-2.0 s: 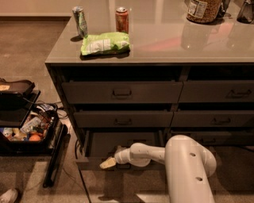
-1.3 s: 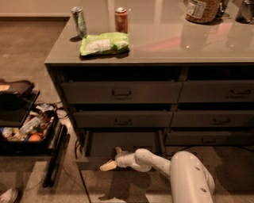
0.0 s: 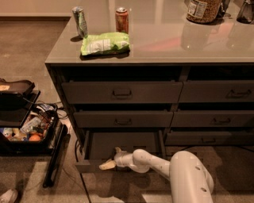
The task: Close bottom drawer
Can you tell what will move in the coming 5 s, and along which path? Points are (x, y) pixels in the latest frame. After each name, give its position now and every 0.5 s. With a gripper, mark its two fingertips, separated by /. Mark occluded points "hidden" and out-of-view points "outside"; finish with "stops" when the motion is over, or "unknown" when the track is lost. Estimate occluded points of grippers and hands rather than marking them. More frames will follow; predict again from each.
robot gripper: (100, 167)/(117, 148) (100, 167)/(118, 147) (100, 165)/(115, 148) (100, 163)/(110, 152) (100, 164)/(107, 155) (100, 164)/(106, 156) (99, 164)/(106, 156) (99, 164)/(105, 156) (99, 164)/(105, 156) (100, 163)/(108, 154) (100, 164)/(111, 151)

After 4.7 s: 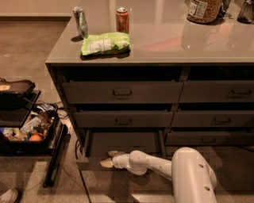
robot gripper: (100, 163)/(108, 153) (99, 165)/(112, 150) (98, 168)/(116, 147) (98, 168)/(116, 147) (98, 168)/(117, 147) (98, 163)/(117, 142) (96, 164)/(115, 142) (95, 164)/(114, 141) (97, 163)/(115, 141) (96, 164)/(114, 141) (94, 164)/(113, 142)

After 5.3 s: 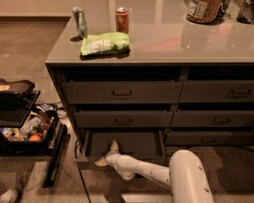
dark gray drawer: (123, 149) (123, 149) (123, 149) (123, 145) (123, 143) stops
robot gripper: (95, 163)/(114, 141) (94, 162)/(113, 141) (94, 162)/(111, 142) (96, 157)/(106, 146) (98, 154)/(105, 146) (99, 153)/(105, 146) (99, 153)/(105, 146) (99, 152)/(104, 147) (97, 155)/(109, 142) (94, 166)/(115, 144) (95, 164)/(112, 146)

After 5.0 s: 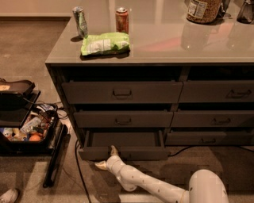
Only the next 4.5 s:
dark gray drawer: (123, 142) (123, 142) (123, 142) (123, 142) (123, 142) (124, 142) (124, 139) (124, 138) stops
robot gripper: (95, 164)/(112, 146) (100, 157)/(106, 151) (103, 155)/(105, 152) (103, 155)/(106, 152) (103, 155)/(106, 152) (102, 153)/(104, 151) (100, 150)/(102, 147) (101, 147)/(103, 145) (105, 146)/(107, 144) (108, 147)/(110, 145)

